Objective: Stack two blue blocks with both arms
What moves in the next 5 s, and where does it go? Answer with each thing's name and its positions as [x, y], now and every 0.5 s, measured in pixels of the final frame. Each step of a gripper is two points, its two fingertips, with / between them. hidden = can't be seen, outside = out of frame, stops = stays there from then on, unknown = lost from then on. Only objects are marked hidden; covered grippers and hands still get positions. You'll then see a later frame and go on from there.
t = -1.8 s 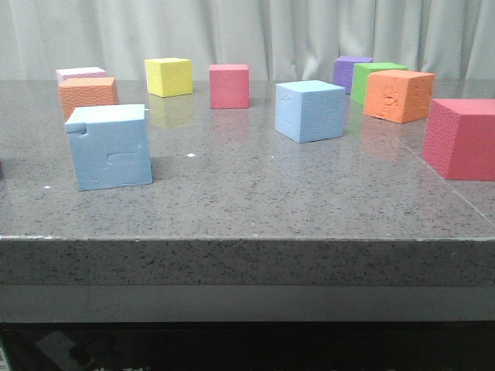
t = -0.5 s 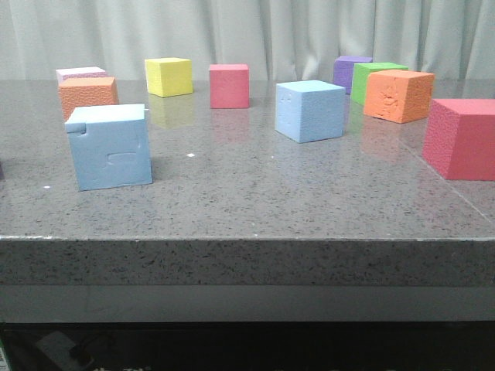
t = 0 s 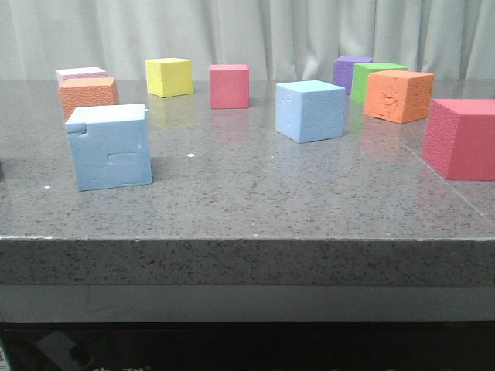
right gripper: outside outside outside outside outside outside outside outside [375, 22]/[439, 17] [322, 48]/[381, 43] [283, 93]/[334, 82]

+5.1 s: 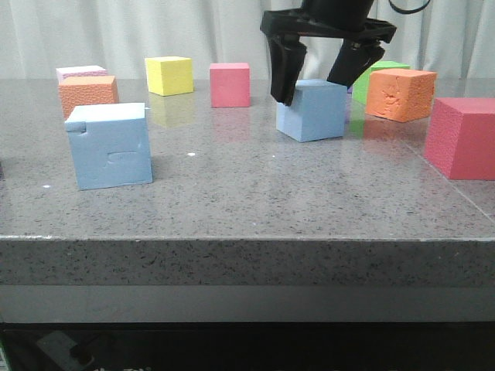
light blue foam block: [310, 111] [309, 110] [303, 66] [294, 50] [277, 89] [268, 128] [263, 135] stops
right gripper: [282, 102]/[332, 90] [291, 104]/[326, 89] [284, 54]/[322, 44] [274, 35]/[315, 28] [254, 74]/[298, 65] [244, 113]/[285, 102] [235, 114]/[284, 103] [227, 101]/[283, 99] [236, 60]/[266, 61] outside outside

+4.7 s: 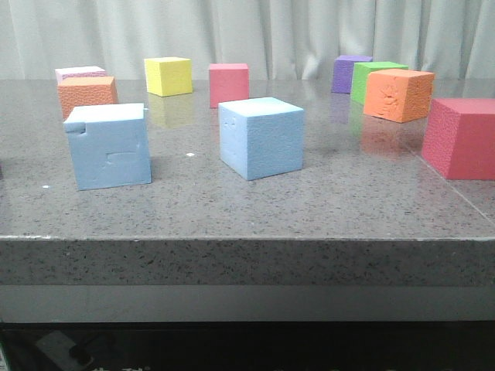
left gripper: outside outside outside outside outside outside outside outside [67, 76]/[149, 56] [64, 98]/[161, 75] [64, 124]/[162, 106]

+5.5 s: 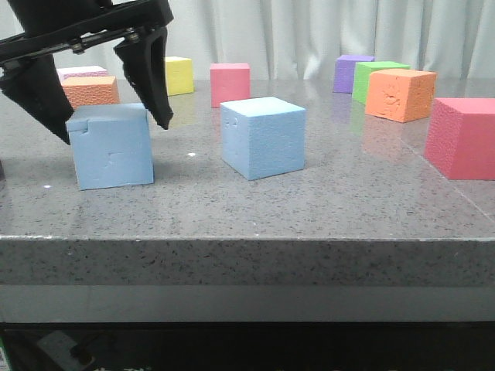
dented light blue foam block: [111, 146] [119, 104] [143, 62] [222, 31] [245, 55] [248, 70] [248, 72] stops
left gripper: [72, 139]/[166, 124] [78, 90]/[166, 82] [103, 42]/[184, 38] [185, 17]/[260, 5] [210, 45]/[284, 29] [214, 59]/[287, 46] [210, 65]/[294, 43] [208, 65]/[297, 42] [207, 63]/[297, 40] [208, 15]/[295, 7] outside

